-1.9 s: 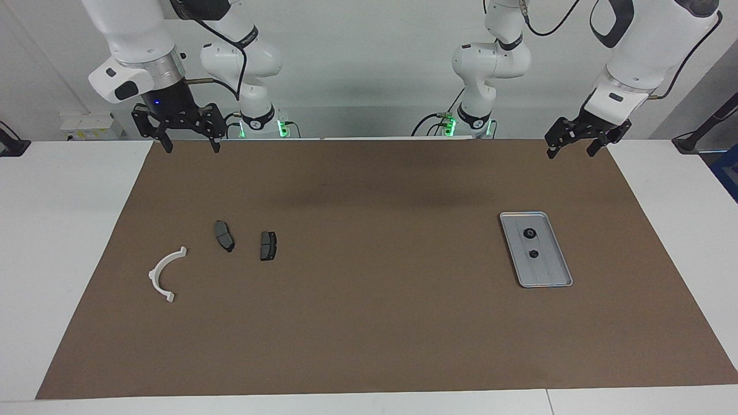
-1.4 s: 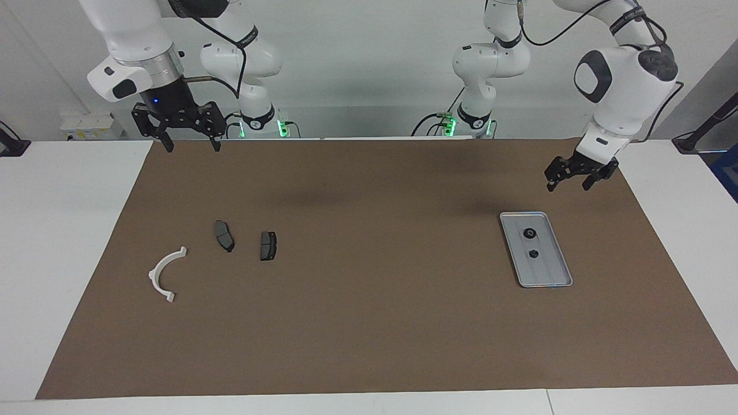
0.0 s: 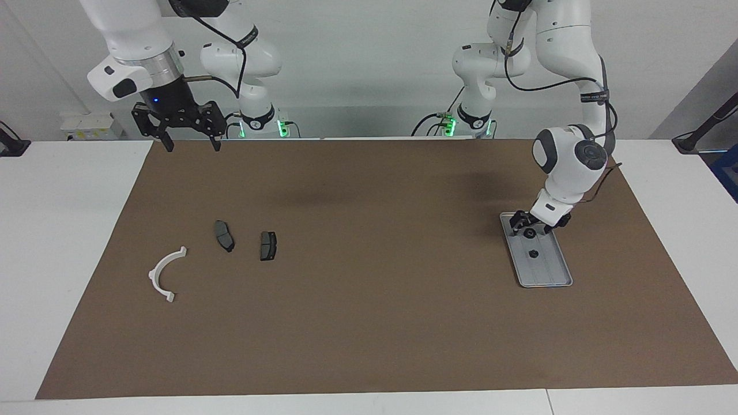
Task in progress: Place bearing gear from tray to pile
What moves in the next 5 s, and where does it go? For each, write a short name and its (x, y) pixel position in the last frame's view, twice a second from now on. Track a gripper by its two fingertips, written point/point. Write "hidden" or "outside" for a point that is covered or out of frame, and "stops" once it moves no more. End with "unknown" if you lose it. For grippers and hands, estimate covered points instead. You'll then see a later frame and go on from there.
larger black bearing gear: (529, 233) (529, 233) (491, 228) (430, 228) (399, 238) stops
robot's left gripper: (517, 234)/(545, 233) (522, 235)/(536, 234) (513, 232)/(523, 229) (410, 222)/(420, 218) (396, 242)/(405, 237) (394, 246)/(412, 237) (446, 227)/(476, 216) (541, 220)/(574, 215) (539, 246)/(570, 242) (530, 252)/(559, 248) (525, 252)/(553, 248)
robot's right gripper: (173, 149)/(216, 148) (173, 150)/(217, 149) (174, 150)/(218, 149) (172, 151)/(216, 150) (186, 151)/(230, 149) (202, 156)/(241, 156) (264, 187)/(300, 191) (332, 212)/(363, 222) (370, 223)/(398, 236) (385, 231)/(412, 244) (390, 233)/(414, 245)

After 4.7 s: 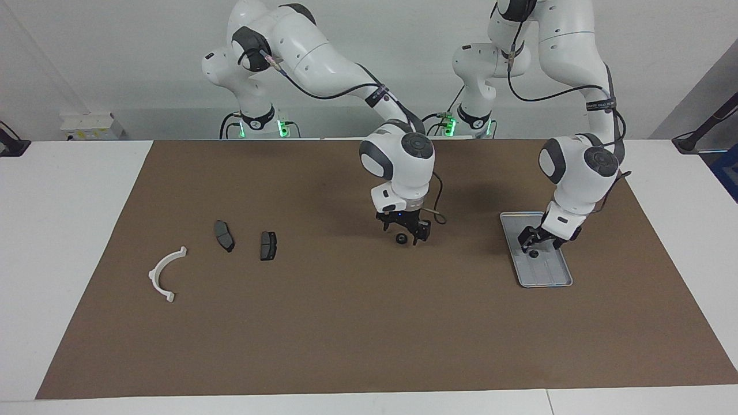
larger black bearing gear: (401, 239) (401, 239) (400, 239) (394, 243) (319, 236) (229, 262) (213, 293) (215, 307) stops
smaller black bearing gear: (533, 254) (533, 254) (533, 253) (534, 251) (539, 217) (426, 206) (398, 230) (394, 235) stops
robot's left gripper: (526, 252)/(555, 248) (525, 253)/(553, 250) (527, 257)/(547, 254) (532, 255)/(539, 254) (548, 215)/(555, 214) (412, 206)/(419, 203) (397, 237)/(403, 234) (390, 240)/(396, 236) (387, 242)/(407, 232) (517, 205)/(549, 193) (569, 180)/(604, 173)
robot's right gripper: (387, 231)/(414, 244) (390, 234)/(414, 246) (397, 239)/(409, 245) (392, 242)/(402, 247) (316, 237)/(329, 240) (219, 262)/(235, 261) (209, 297)/(223, 294) (210, 311)/(224, 308) (201, 310)/(230, 306) (233, 269)/(271, 268) (350, 212)/(381, 224)

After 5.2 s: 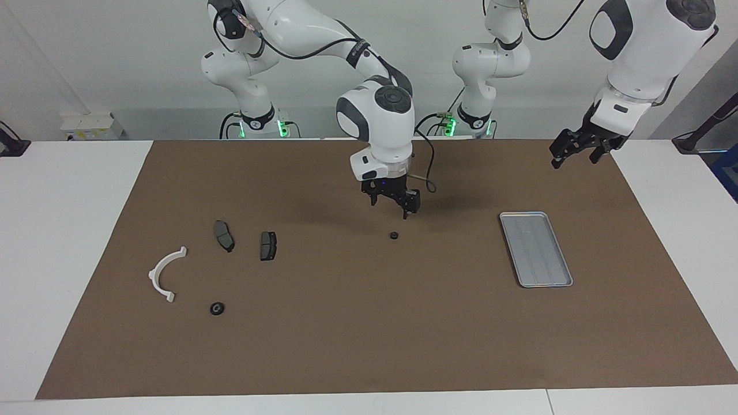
smaller black bearing gear: (393, 235) (393, 235) (393, 235) (393, 235) (393, 235) (351, 243) (291, 269) (256, 296) (257, 303) stops
robot's left gripper: (558, 166)/(593, 161) (538, 157)/(575, 156) (540, 157)/(577, 155) stops
robot's right gripper: (374, 205)/(404, 218) (379, 232)/(405, 245) (379, 234)/(403, 246) (384, 235)/(402, 243) (392, 235)/(399, 238) (363, 238)/(372, 241) (269, 270)/(279, 270) (252, 298)/(262, 298) (252, 304)/(262, 304) (238, 301)/(272, 299) (224, 294)/(261, 293)

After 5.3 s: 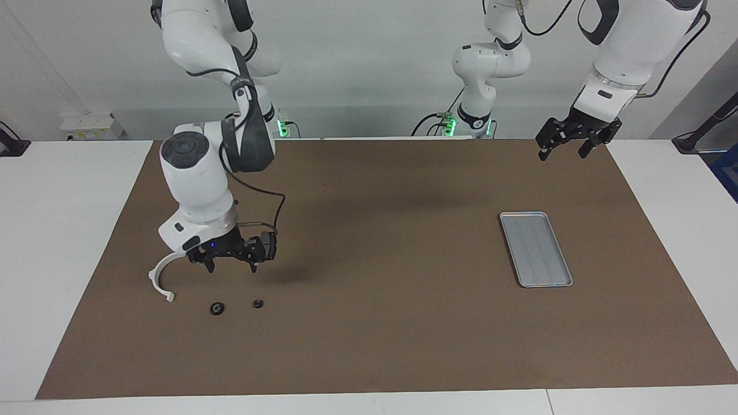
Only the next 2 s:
robot's right gripper: (214, 270)/(253, 270) (189, 150)/(233, 152) (191, 123)/(234, 123) (192, 125)/(234, 124) (184, 138)/(227, 138)

